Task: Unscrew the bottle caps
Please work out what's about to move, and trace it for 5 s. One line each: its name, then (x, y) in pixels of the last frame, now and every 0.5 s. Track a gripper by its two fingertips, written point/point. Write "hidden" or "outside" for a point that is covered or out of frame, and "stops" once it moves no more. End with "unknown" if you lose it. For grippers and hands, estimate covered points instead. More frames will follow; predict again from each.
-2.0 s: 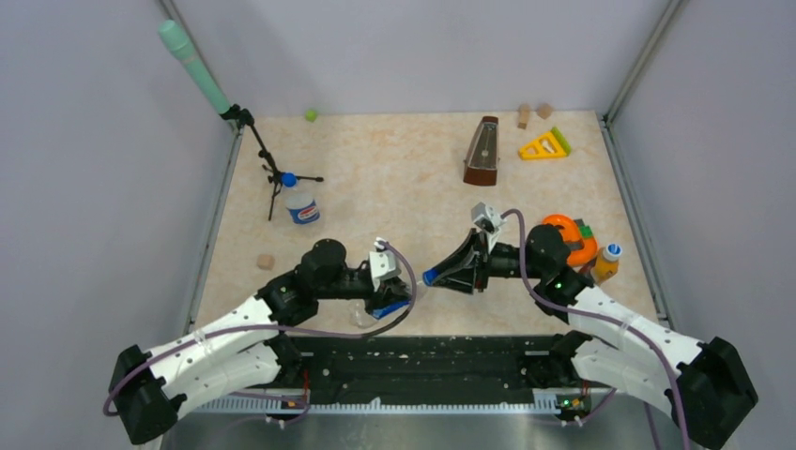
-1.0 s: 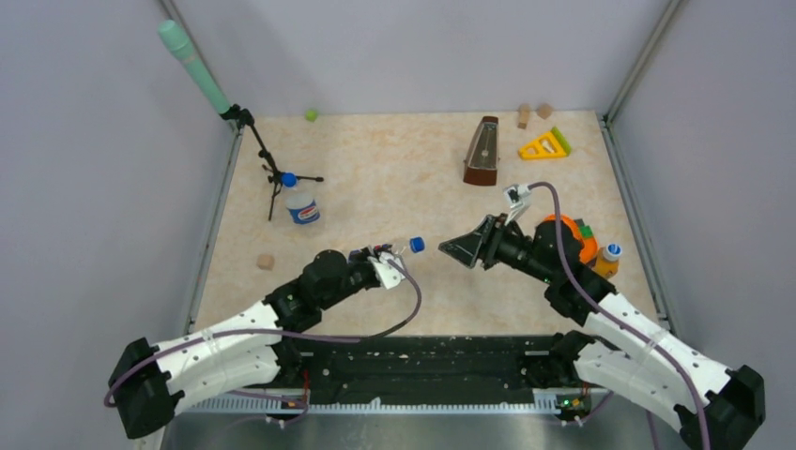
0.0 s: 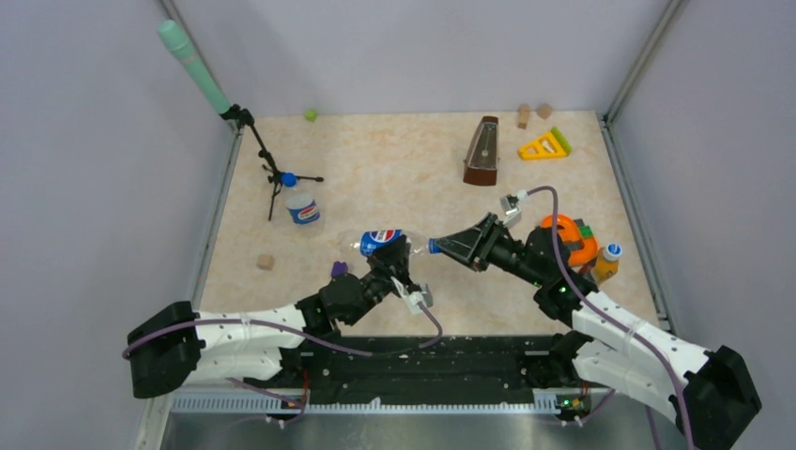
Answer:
small clear Pepsi bottle: (384, 242) (387, 241) (386, 248) (385, 254) (384, 263) (386, 277) (385, 278) (384, 265) (384, 256) (384, 259) (384, 267)
blue bottle cap: (434, 246) (439, 247) (437, 250) (435, 253) (434, 258) (438, 267) (436, 268) (433, 260) stops
robot's left gripper: (407, 238)/(409, 242) (411, 238)/(413, 243) (409, 240)/(411, 244) (408, 246)/(410, 251) (408, 260)/(409, 266) (413, 276)/(413, 282) (415, 273)/(415, 279) (409, 252)/(411, 258) (406, 248)/(408, 253) (406, 250)/(408, 255) (409, 260)/(411, 266)
robot's right gripper: (435, 241)/(439, 247) (436, 245)/(439, 249) (437, 247)/(439, 249) (435, 248)/(437, 249) (433, 260)/(436, 257) (437, 270)/(440, 266) (437, 270)/(447, 258) (433, 253)/(441, 250) (433, 251)/(437, 252) (433, 253)/(436, 252) (435, 260)/(438, 257)

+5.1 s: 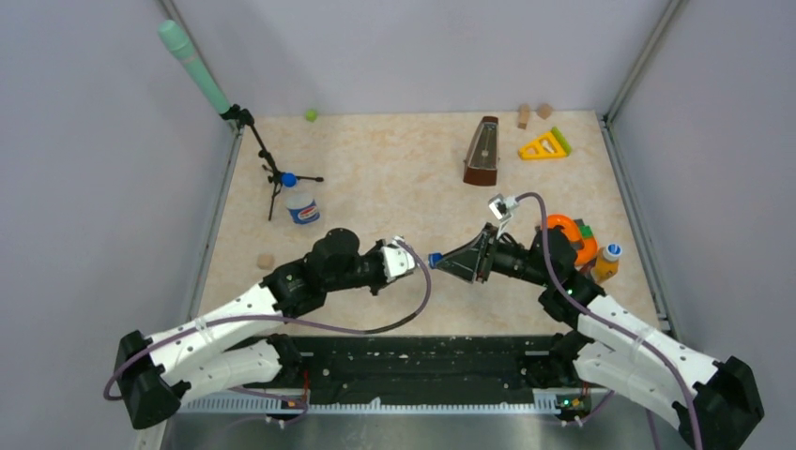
small clear Pepsi bottle: (384, 270) (388, 286) (387, 280) (385, 272) (384, 266) (384, 265) (384, 264) (384, 267) (388, 279) (388, 278) (384, 267)
robot's left gripper: (410, 264)/(411, 270) (414, 281)/(414, 286) (412, 270)/(413, 275) (407, 257)/(409, 263) (405, 251)/(407, 257) (409, 255)/(411, 260) (408, 259)/(410, 264) (408, 263)/(410, 269) (414, 276)/(414, 282) (409, 272)/(411, 278) (408, 261)/(409, 267)

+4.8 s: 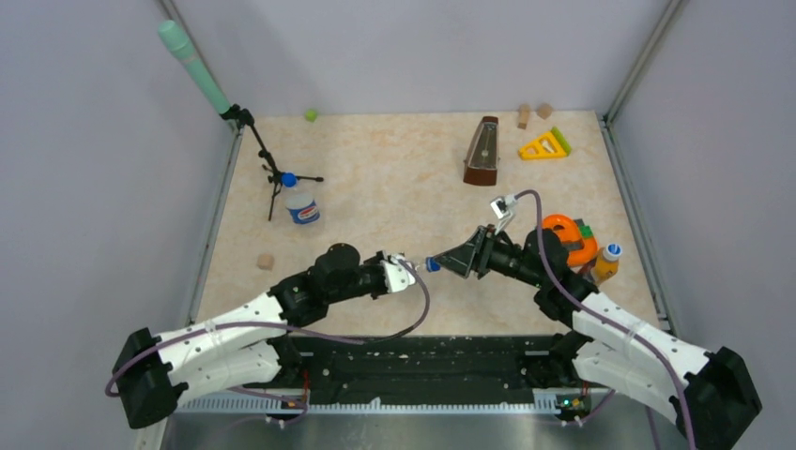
blue bottle cap: (432, 264) (433, 252) (433, 256) (434, 257) (434, 260) (438, 267) (445, 252) (453, 236) (458, 220) hidden hidden
robot's left gripper: (408, 266)/(410, 271) (408, 253)/(409, 259) (408, 254)/(409, 260) (408, 257)/(410, 263) (408, 261)/(410, 267) (414, 273)/(415, 279) (414, 290)/(413, 296) (413, 295)/(412, 301) (395, 245)/(398, 250) (394, 246)/(397, 251) (379, 245)/(382, 250)
robot's right gripper: (433, 257)/(442, 254) (432, 259)/(436, 257) (432, 257)/(439, 255) (433, 256)/(437, 255) (434, 259)/(437, 258) (439, 268)/(442, 261) (444, 281)/(444, 272) (447, 273)/(449, 264) (455, 219)/(463, 216) (459, 214)/(467, 214) (462, 208)/(470, 208)

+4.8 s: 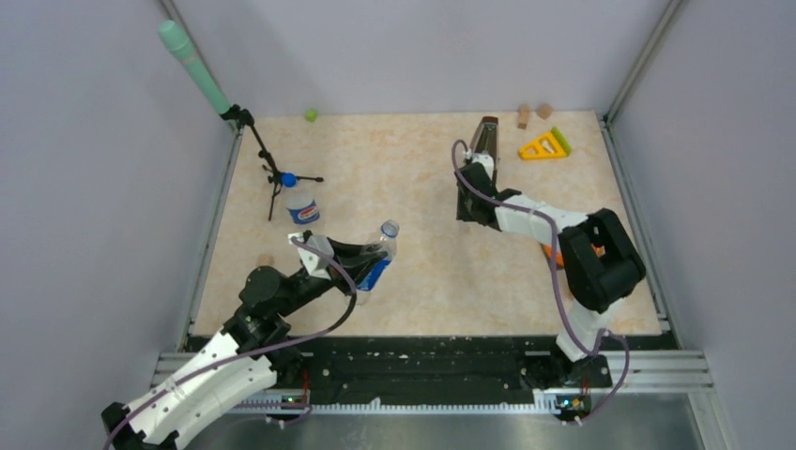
small clear Pepsi bottle: (374, 264) (374, 263) (376, 261) (380, 262) (387, 268) (394, 275) (394, 276) (396, 272) (398, 269) (424, 243) (459, 209)
robot's left gripper: (383, 245)/(386, 250) (378, 245)/(381, 249) (383, 244)/(387, 249) (385, 244)/(389, 249) (399, 250)/(401, 255) (411, 260)/(413, 265) (411, 259)/(412, 265) (410, 259)/(412, 264) (407, 251)/(414, 267) (392, 230)/(414, 260) (364, 216)/(395, 236)
robot's right gripper: (462, 211)/(470, 211) (462, 202)/(469, 202) (457, 204)/(465, 204) (453, 204)/(466, 204) (447, 192)/(457, 183) (421, 235)/(430, 221) (416, 246)/(422, 233) (416, 250)/(420, 239) (417, 247)/(419, 240) (426, 237)/(431, 233) (464, 189)/(474, 187)

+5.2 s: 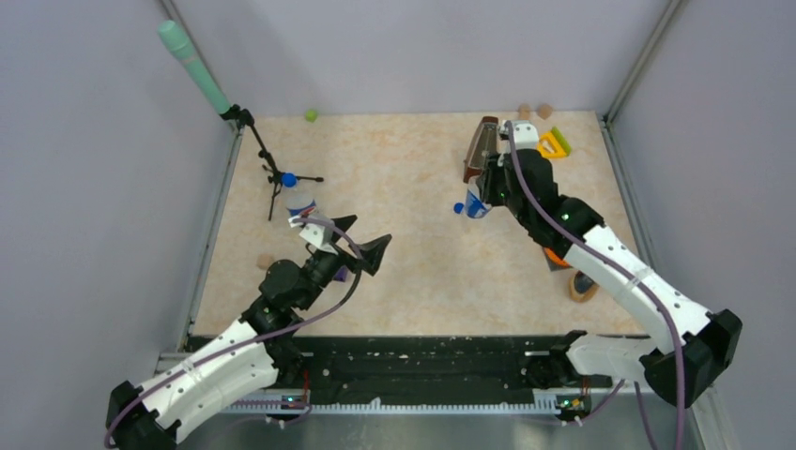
small clear Pepsi bottle: (480, 196) (489, 191) (493, 185) stops
robot's right gripper: (481, 179)/(491, 178) (491, 175)/(501, 174) (492, 162)/(501, 162) (488, 158)/(500, 158) (486, 159)/(501, 159) (486, 159)/(502, 159) (487, 166)/(503, 165) (489, 164)/(506, 164) (497, 169)/(518, 168) (551, 189)/(574, 192) (596, 229)/(623, 237)

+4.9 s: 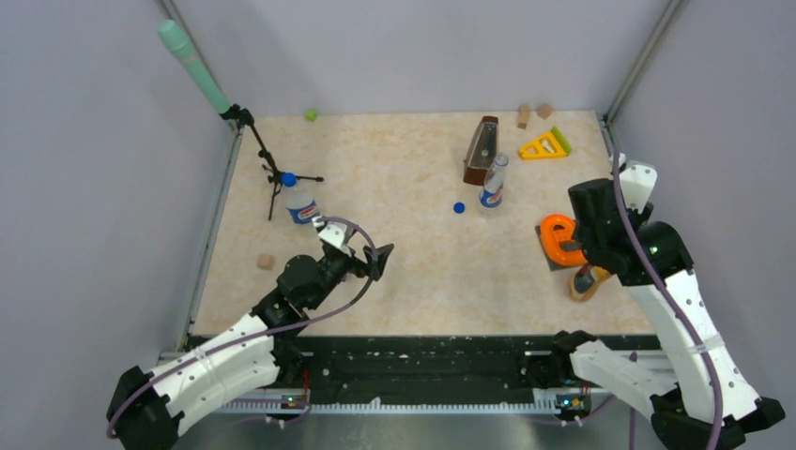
orange juice bottle with dark blue label: (593, 273) (593, 273) (593, 273) (593, 273) (593, 273) (577, 268) (548, 259) (512, 255) (469, 268) (426, 280) (420, 277)
robot's left gripper: (360, 226)/(392, 244) (360, 226)/(392, 244) (362, 226)/(394, 245) (362, 226)/(393, 245) (362, 226)/(393, 245) (362, 226)/(393, 246) (363, 227)/(394, 246) (385, 234)/(410, 261) (412, 242)/(426, 277) (434, 255)/(437, 288) (435, 264)/(438, 282)
robot's right gripper: (593, 226)/(620, 234) (595, 238)/(622, 248) (603, 234)/(631, 250) (604, 241)/(626, 257) (605, 242)/(626, 256) (607, 245)/(620, 253) (612, 236)/(625, 243) (528, 231)/(539, 232) (481, 238)/(487, 235) (449, 248)/(452, 243) (453, 247)/(456, 240)

